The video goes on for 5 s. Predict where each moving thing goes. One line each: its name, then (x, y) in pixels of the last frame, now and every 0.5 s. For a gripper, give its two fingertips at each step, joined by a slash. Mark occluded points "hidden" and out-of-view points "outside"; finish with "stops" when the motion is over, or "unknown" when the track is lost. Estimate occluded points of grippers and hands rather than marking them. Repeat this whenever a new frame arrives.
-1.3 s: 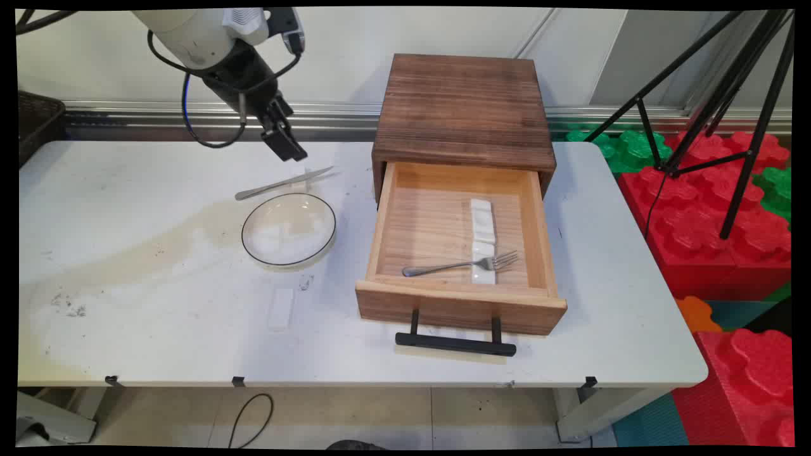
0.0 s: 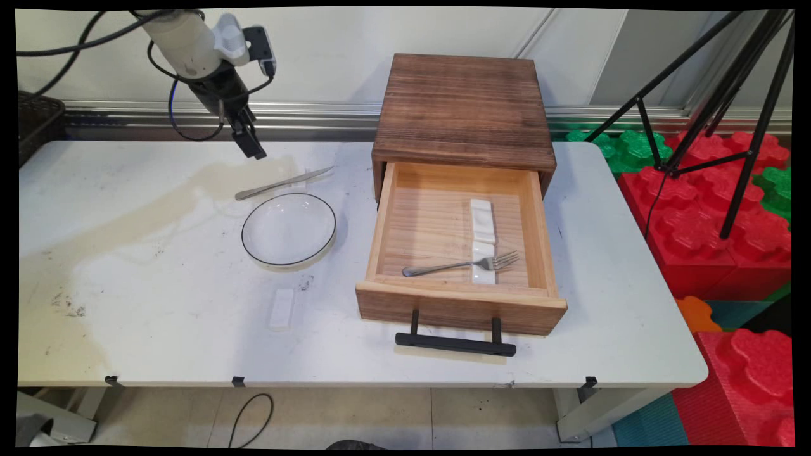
silver table knife: (284, 184) (284, 184) (284, 184) (284, 184) (284, 184) (283, 183) (280, 179) (273, 169) (265, 154) (264, 143) (270, 133)
black robot gripper: (262, 157)/(251, 156) (265, 170)/(255, 167) (272, 181)/(263, 176) (276, 186)/(268, 181) (277, 188)/(270, 183) (277, 189)/(271, 183) (275, 184)/(269, 179) (269, 174)/(263, 171) (261, 160)/(254, 156) (260, 150)/(253, 146) (264, 141)/(257, 137)

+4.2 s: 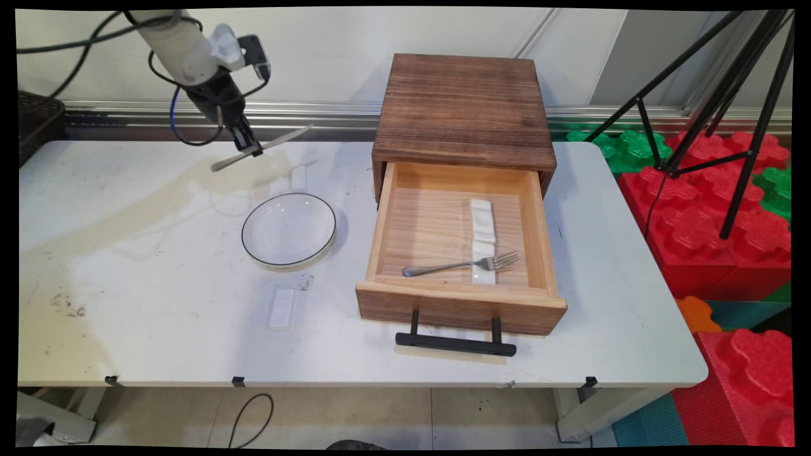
silver table knife: (261, 148) (266, 139) (272, 129) (302, 133) (340, 138) (388, 147) (429, 162) (457, 179) (471, 194) (471, 205) (470, 216)
black robot gripper: (257, 155)/(251, 151) (261, 146)/(254, 142) (266, 138)/(258, 134) (296, 141)/(288, 138) (333, 146)/(325, 143) (378, 155)/(371, 153) (420, 171)/(413, 166) (447, 188)/(442, 182) (462, 204)/(458, 197) (461, 215)/(458, 207) (459, 226)/(457, 217)

